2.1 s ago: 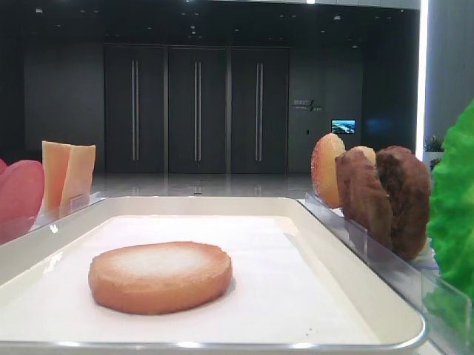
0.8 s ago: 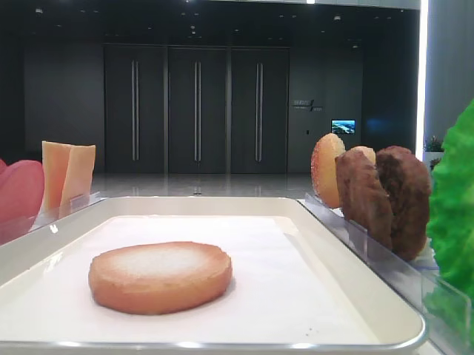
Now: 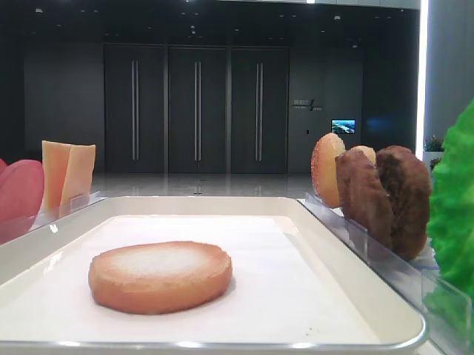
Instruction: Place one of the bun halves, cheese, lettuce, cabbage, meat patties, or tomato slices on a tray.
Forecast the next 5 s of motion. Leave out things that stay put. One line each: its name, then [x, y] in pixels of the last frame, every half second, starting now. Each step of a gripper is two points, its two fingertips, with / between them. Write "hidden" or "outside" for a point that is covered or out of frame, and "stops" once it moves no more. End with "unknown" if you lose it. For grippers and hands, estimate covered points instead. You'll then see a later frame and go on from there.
green lettuce leaf: [459, 198] [459, 198] [459, 198] [459, 198] [459, 198] [459, 198] [458, 186] [453, 135] [435, 88] [369, 54] [140, 68]
black robot gripper: outside outside outside outside [463, 102]/[473, 104] [463, 126]/[473, 129] [471, 126]/[473, 129] outside outside outside outside

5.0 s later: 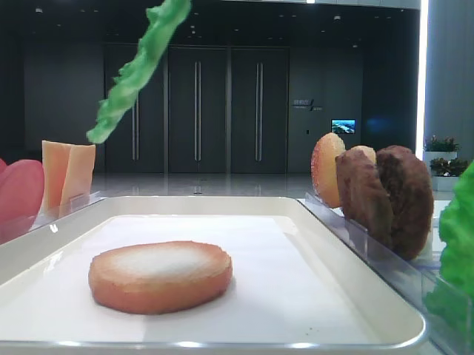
green lettuce leaf: [140, 68] [59, 75] [93, 105] [127, 135] [136, 157] [133, 170] [141, 177] [128, 189] [112, 212] [114, 218] [121, 214]
black robot gripper: outside outside outside outside [168, 95]/[179, 114] [163, 109]/[174, 127] [168, 115]/[178, 133] [156, 124]/[167, 142] [140, 145]/[151, 163] [140, 151]/[152, 168] [148, 149]/[160, 166]

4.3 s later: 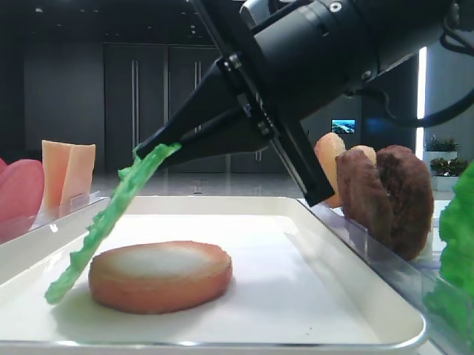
green lettuce leaf: [111, 220] [118, 216] [125, 212] [131, 209] [139, 225] [156, 241] [161, 260] stops
black robot gripper: [137, 152]/[149, 169] [145, 150]/[156, 167] [152, 148]/[164, 165] [159, 146]/[170, 165] [156, 137]/[192, 174] [185, 143]/[223, 175] [203, 138]/[241, 170] outside outside outside outside

